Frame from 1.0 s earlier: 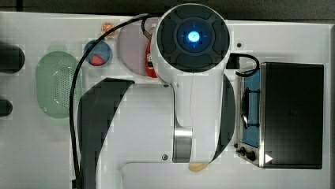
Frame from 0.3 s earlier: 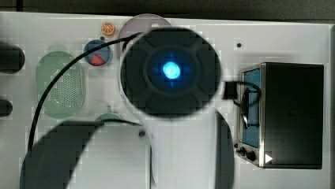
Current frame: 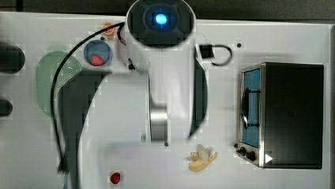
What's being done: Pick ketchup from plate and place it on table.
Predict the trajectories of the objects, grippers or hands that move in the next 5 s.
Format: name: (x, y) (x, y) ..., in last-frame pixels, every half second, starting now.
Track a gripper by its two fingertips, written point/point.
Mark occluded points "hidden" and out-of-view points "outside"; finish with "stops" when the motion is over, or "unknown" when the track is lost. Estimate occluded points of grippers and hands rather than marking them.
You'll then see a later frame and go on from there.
red ketchup bottle: hidden hidden hidden hidden (153, 49) (154, 45) (164, 36) (184, 60) (194, 89) (187, 103) (182, 105)
gripper: (175, 90)/(146, 71) (172, 80)/(148, 72) (173, 68)/(150, 64) (164, 62)/(143, 61) (161, 62)/(146, 62) (162, 59)/(147, 58) (175, 56)/(156, 54) (189, 74)/(168, 68) (198, 111)/(181, 103) (186, 115)/(171, 109) (190, 118)/(168, 110)

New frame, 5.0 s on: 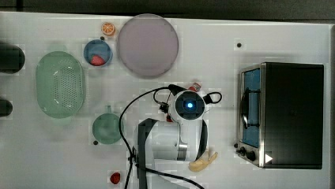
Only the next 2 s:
gripper: (189, 118)/(168, 110) (192, 113)/(169, 101) (188, 98)/(161, 79) (192, 109)/(162, 86) (202, 117)/(173, 93)

